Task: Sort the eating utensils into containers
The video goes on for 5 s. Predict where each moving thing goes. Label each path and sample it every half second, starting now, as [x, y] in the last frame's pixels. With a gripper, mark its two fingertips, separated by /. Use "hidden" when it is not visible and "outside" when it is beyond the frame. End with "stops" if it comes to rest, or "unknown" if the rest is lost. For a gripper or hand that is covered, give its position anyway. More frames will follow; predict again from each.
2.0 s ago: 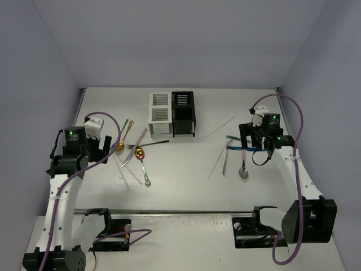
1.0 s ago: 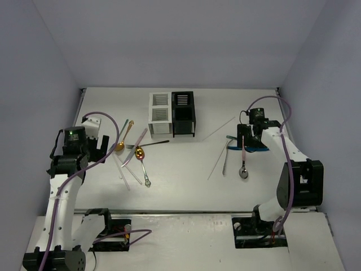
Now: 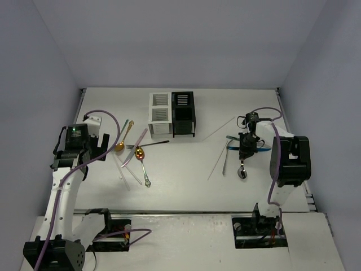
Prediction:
silver spoon with pink handle: [243, 161] [237, 135] [209, 148] [205, 155] hidden [197, 161] [198, 166] [199, 172] [195, 127] [155, 82] [154, 83]
robot's left gripper: [75, 148]/[100, 152] [82, 136]/[105, 144] [152, 137]/[149, 159] [197, 157]/[183, 169] [207, 158]/[194, 167] [206, 160]/[195, 167] [200, 163]/[199, 164] [203, 172]/[202, 173] [199, 113]/[200, 115] [157, 69]/[158, 70] [157, 71]/[158, 72]
robot's right gripper: [240, 158]/[243, 158] [233, 128]/[235, 128] [203, 144]/[205, 144] [198, 155]/[199, 155] [193, 158]/[195, 159] [190, 159]/[192, 160] [189, 158]/[193, 160] [200, 136]/[207, 142] [239, 119]/[249, 123] [249, 121]/[262, 123] [253, 123]/[268, 124]

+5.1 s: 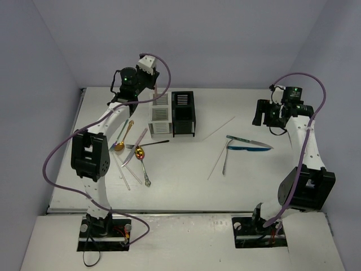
silver spoon with pink handle: [155, 84] [156, 88] [161, 91] [168, 91] stops
gold spoon: [124, 137] [124, 137] [124, 137] [124, 137] [124, 137] [124, 137] [123, 137] [123, 137] [124, 137] [126, 133] [134, 133]
robot's left gripper: [157, 72]/[158, 73] [158, 81]/[159, 82] [154, 83]/[164, 87] [142, 68]/[153, 73] [112, 107]/[124, 109] [120, 127]/[126, 128] [123, 133]/[129, 134] [123, 135]/[126, 135] [127, 135]/[128, 136] [125, 122]/[126, 122] [137, 132]/[138, 132]
robot's right gripper: [253, 123]/[268, 124] [252, 124]/[267, 126] [251, 124]/[266, 125] [250, 123]/[265, 124] [247, 130]/[262, 129] [246, 132]/[261, 130] [245, 131]/[260, 130] [243, 132]/[258, 130] [237, 129]/[251, 125] [245, 112]/[259, 103] [205, 126]/[206, 116]

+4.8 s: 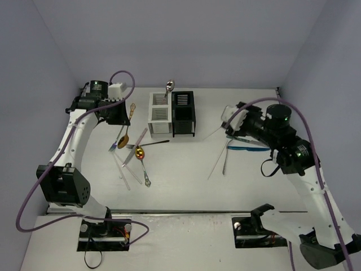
gold spoon: [127, 128] [145, 142] [153, 151] [152, 151] [151, 150] [151, 150] hidden hidden hidden hidden hidden
robot's left gripper: [128, 124]/[130, 124] [148, 140]/[149, 140] [154, 148]/[155, 148] [154, 147]/[155, 147] [151, 147]/[152, 147] [134, 137]/[152, 135] [84, 102]/[101, 91] [92, 118]/[107, 107] [93, 119]/[108, 108] [94, 121]/[109, 110] [95, 123]/[110, 113]
robot's right gripper: [230, 118]/[236, 105] [169, 152]/[164, 145] [154, 161]/[148, 156] [152, 162]/[146, 159] [147, 157]/[145, 156] [146, 157]/[145, 156] [144, 133]/[144, 131] [162, 65]/[164, 64] [170, 75]/[172, 75] [176, 74]/[178, 74] [168, 79]/[170, 80]

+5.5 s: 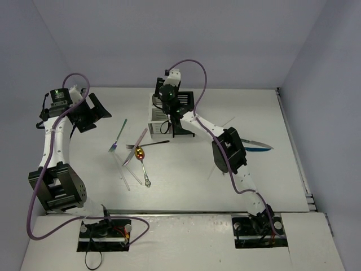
large ornate iridescent spoon: [143, 165] [143, 165] [143, 165] [143, 165] [143, 165] [143, 165] [142, 164] [150, 167] [149, 155] [150, 140] [152, 106]
robot's left gripper: [96, 126]/[111, 115] [94, 124]/[110, 115] [99, 135]/[116, 128] [96, 142]/[113, 132] [82, 146]/[98, 134] [82, 152]/[96, 138] [78, 153]/[92, 139] [73, 155]/[87, 141] [77, 152]/[90, 138] [92, 140]/[103, 130] [97, 126]/[108, 120]
robot's right gripper: [160, 86]/[169, 87] [169, 74]/[180, 73] [198, 106]/[203, 104] [170, 145]/[175, 142] [149, 160]/[154, 157] [143, 167]/[149, 164] [140, 165]/[142, 164] [150, 167]/[151, 166] [147, 153]/[148, 152] [149, 140]/[150, 139] [149, 93]/[151, 92]

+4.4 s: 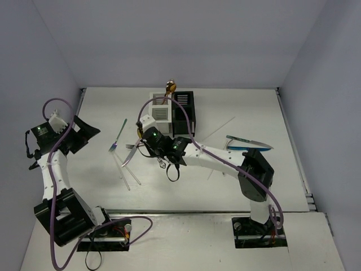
large ornate iridescent spoon: [150, 146] [152, 113] [156, 86] [162, 82] [163, 83] [162, 86] [162, 91] hidden [161, 94] stops
robot's left gripper: [88, 141]/[99, 130] [97, 129]/[108, 123] [99, 124]/[110, 119] [99, 125]/[110, 120] [98, 126]/[109, 122] [97, 127]/[108, 122] [96, 129]/[108, 124] [96, 129]/[107, 123] [107, 127]/[122, 128] [112, 144]/[124, 145] [111, 136]/[118, 136]
robot's right gripper: [150, 146]/[151, 145] [147, 98]/[149, 98] [154, 78]/[156, 77] [163, 72]/[165, 72] [161, 76]/[163, 76] [161, 79]/[163, 79] [161, 84]/[162, 84] [152, 87]/[160, 87] [182, 63]/[208, 61] [222, 115]/[242, 106] [222, 123]/[240, 114]

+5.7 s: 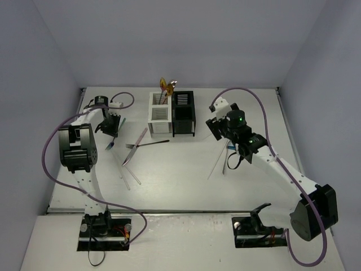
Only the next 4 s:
iridescent fork: [116, 135] [117, 135] [128, 118] [139, 140] [142, 149] [142, 150] [143, 152] [146, 154] hidden
robot's left gripper: [115, 136]/[117, 137] [118, 135]/[119, 135] [128, 119]/[129, 119] [141, 141]/[142, 141] [141, 149]/[142, 149] [142, 150]/[143, 150] [131, 149]/[147, 149] [103, 117]/[124, 113] [93, 116]/[113, 108]
robot's right gripper: [216, 127]/[232, 117] [205, 110]/[223, 94] [184, 128]/[188, 108] [153, 156]/[147, 149] [145, 159]/[137, 155] [140, 158]/[135, 155] [137, 157]/[136, 157] [142, 148]/[142, 147] [182, 69]/[184, 69]

